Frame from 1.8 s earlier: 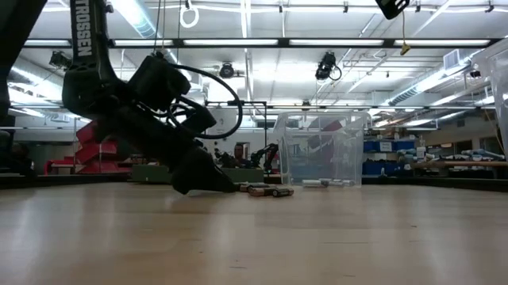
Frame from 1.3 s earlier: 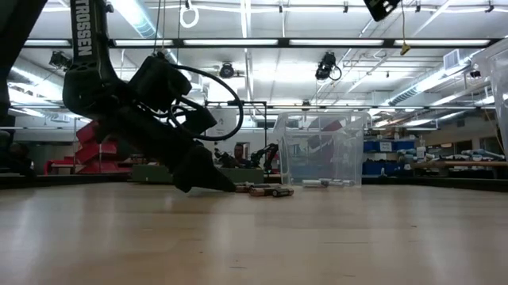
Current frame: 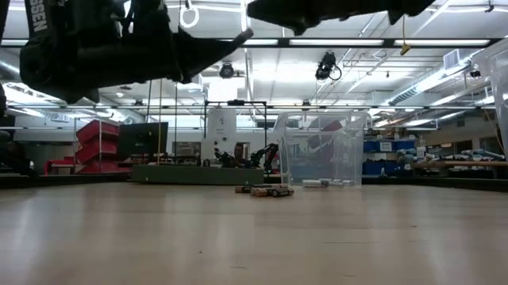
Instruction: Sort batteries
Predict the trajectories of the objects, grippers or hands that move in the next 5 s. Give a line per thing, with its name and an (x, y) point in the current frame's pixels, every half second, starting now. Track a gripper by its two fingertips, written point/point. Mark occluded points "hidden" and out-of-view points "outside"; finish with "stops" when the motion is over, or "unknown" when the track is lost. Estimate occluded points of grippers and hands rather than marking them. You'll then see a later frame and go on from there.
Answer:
black and copper battery: (241, 39) (243, 23) (240, 10) (240, 5) (242, 3) hidden hidden hidden hidden hidden hidden
robot's left gripper: (232, 48)/(232, 47) (235, 34)/(235, 33) (243, 12)/(243, 10) (244, 7)/(244, 5) (245, 13)/(245, 8) (250, 61)/(253, 57) (249, 59)/(252, 55) (248, 59)/(252, 55) (248, 64)/(252, 60) (247, 95)/(251, 92) (240, 140)/(239, 140)
robot's right gripper: (250, 11)/(251, 14) (234, 6)/(236, 11) outside outside outside (276, 5)/(276, 7) outside outside outside outside outside

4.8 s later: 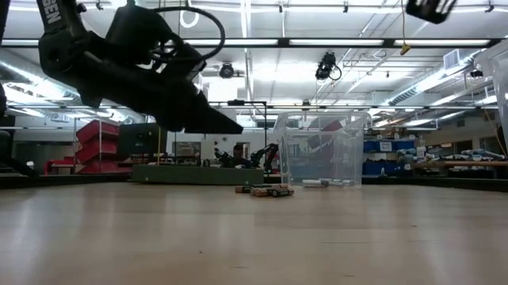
black and copper battery: (249, 189) (249, 189) (249, 189) (249, 189) (247, 181) (236, 139) hidden hidden hidden hidden hidden
robot's left gripper: (240, 129)/(241, 130) (242, 161)/(239, 164) (243, 187)/(239, 191) (241, 193)/(238, 196) (232, 200)/(232, 200) (230, 141)/(230, 141) (222, 35)/(222, 34) (226, 5)/(225, 5) outside outside outside

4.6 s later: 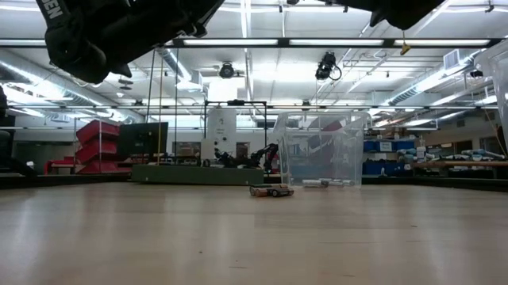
robot's left gripper: outside outside (242, 2)/outside (245, 45)/(249, 39) (246, 56)/(250, 51) (246, 61)/(251, 57) (246, 64)/(251, 60) (246, 98)/(247, 97) (245, 150)/(244, 150) (256, 178)/(260, 180) (255, 181)/(259, 184)
robot's right gripper: outside outside outside outside outside (484, 9)/(483, 12) outside outside outside outside outside

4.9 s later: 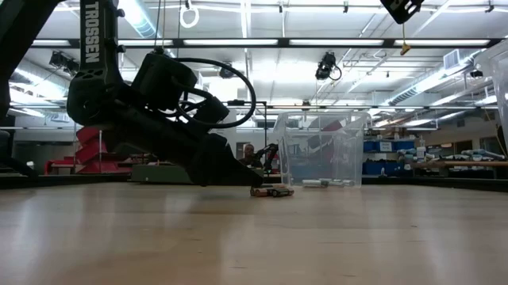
black and copper battery: (263, 188) (263, 188) (263, 188) (263, 187) (264, 187) (264, 187) (266, 131) (265, 49) (257, 21) (259, 22) (265, 8)
robot's left gripper: (255, 181)/(260, 184) (255, 178)/(260, 181) (252, 179)/(257, 183) (253, 182)/(257, 185) (252, 190)/(255, 193) (252, 188)/(253, 189) (254, 140)/(254, 140) (251, 40)/(251, 40) (246, 28)/(246, 28) (248, 35)/(248, 35) (255, 17)/(255, 16)
robot's right gripper: outside outside/(371, 2) (359, 14)/(355, 20) (344, 31)/(341, 36) (338, 26)/(336, 31) (331, 19)/(329, 24) (328, 14)/(326, 18) (285, 14)/(284, 17) (271, 12)/(271, 17) (277, 17)/(279, 22) outside/(271, 5)

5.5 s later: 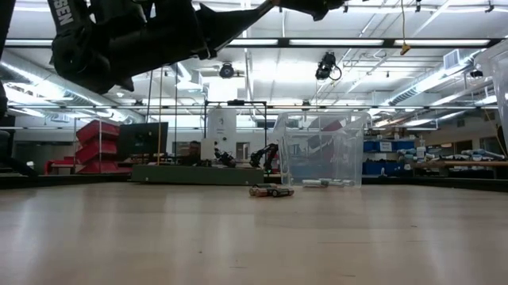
black and copper battery: (266, 6) (272, 8) (274, 12) (274, 16) hidden hidden hidden hidden hidden hidden hidden
robot's left gripper: (255, 16)/(256, 15) (265, 16)/(265, 15) (264, 14)/(265, 13) (267, 39)/(270, 34) (267, 70)/(271, 68) (265, 78)/(270, 78) (264, 82)/(269, 82) (261, 111)/(263, 113) (264, 135)/(268, 137) (258, 163)/(265, 165) (259, 184)/(266, 189)
robot's right gripper: outside/(270, 0) outside/(270, 2) (271, 2)/(271, 4) (272, 6)/(272, 8) (323, 28)/(322, 31) outside outside (489, 12)/(484, 22) (397, 19)/(394, 24) (389, 17)/(387, 22) (386, 17)/(384, 22)

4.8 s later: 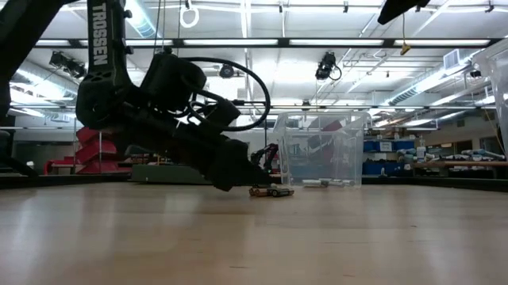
black and copper battery: (265, 188) (266, 188) (269, 186) (271, 167) (256, 82) (255, 26) hidden hidden hidden hidden hidden
robot's left gripper: (263, 175)/(271, 179) (257, 189)/(263, 195) (257, 195)/(258, 196) (265, 168)/(267, 169) (250, 79)/(252, 79) (246, 40)/(247, 39) (261, 0)/outside outside outside outside outside
robot's right gripper: (386, 17)/(384, 22) (385, 18)/(384, 22) (385, 18)/(384, 22) (374, 23)/(372, 26) (327, 21)/(326, 24) outside outside outside outside outside outside

